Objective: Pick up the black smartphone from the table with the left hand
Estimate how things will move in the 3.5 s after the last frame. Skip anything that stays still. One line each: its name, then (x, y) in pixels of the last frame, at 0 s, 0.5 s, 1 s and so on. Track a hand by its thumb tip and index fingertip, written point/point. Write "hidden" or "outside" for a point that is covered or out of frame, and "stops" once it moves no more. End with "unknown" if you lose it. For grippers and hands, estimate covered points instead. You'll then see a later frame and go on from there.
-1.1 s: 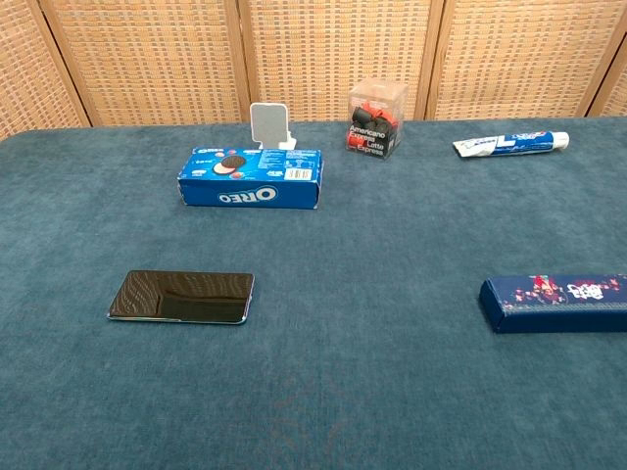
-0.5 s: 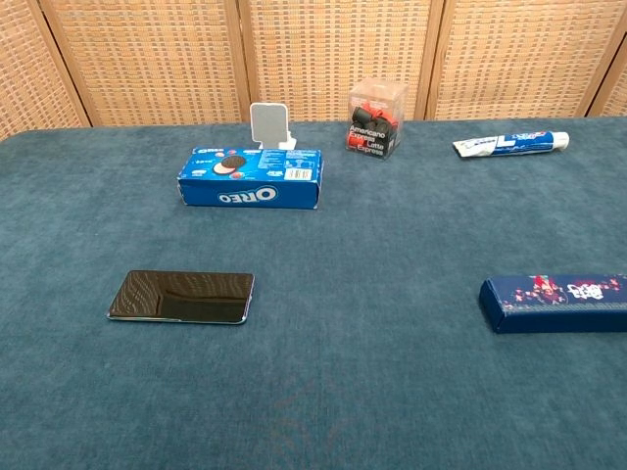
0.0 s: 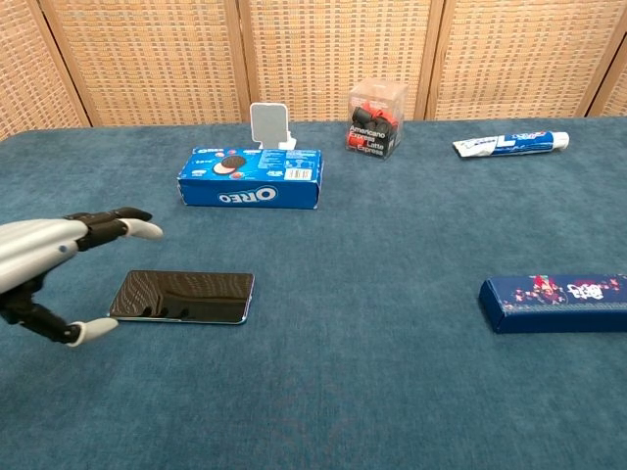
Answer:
black smartphone: (183, 297) (183, 297) (185, 295) (186, 294) (187, 294) (184, 283) (181, 261) (182, 254)
left robot hand: (116, 322)/(162, 234) (154, 321)/(189, 247) (172, 321)/(204, 254) (180, 324)/(211, 259) (183, 323)/(212, 264) (173, 298)/(207, 265) (161, 254)/(204, 254) (169, 241)/(208, 243)

